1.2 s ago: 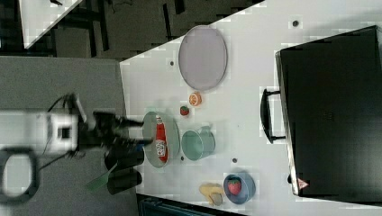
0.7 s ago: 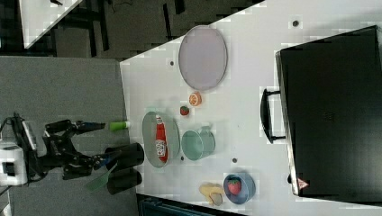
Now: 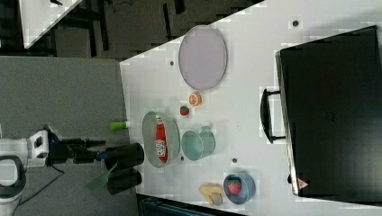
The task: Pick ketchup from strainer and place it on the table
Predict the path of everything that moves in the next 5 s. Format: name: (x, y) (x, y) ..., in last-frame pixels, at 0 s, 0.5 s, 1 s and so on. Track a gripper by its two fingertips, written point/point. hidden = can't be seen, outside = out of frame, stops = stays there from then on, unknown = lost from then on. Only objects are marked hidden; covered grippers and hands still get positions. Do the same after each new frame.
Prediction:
red ketchup bottle: (161, 141) (161, 141) (161, 141) (161, 141) (161, 141) (156, 140) (140, 139) (125, 138) (121, 129) (140, 105) (166, 87)
black robot gripper: (106, 143)/(117, 154) (111, 154)/(123, 160) (121, 159)/(131, 161) (136, 156)/(145, 157) (151, 152)/(158, 153) (156, 149)/(162, 150) (140, 148)/(148, 149) (125, 147)/(135, 149) (120, 139)/(131, 141) (139, 116)/(150, 120) (165, 99)/(176, 105)

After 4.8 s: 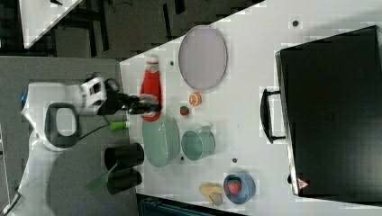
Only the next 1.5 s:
red ketchup bottle: (152, 91) (187, 90) (217, 96) (230, 108)
black robot gripper: (150, 102)/(161, 108) (187, 102)/(197, 107) (216, 109)/(225, 114) (224, 122)/(232, 127)

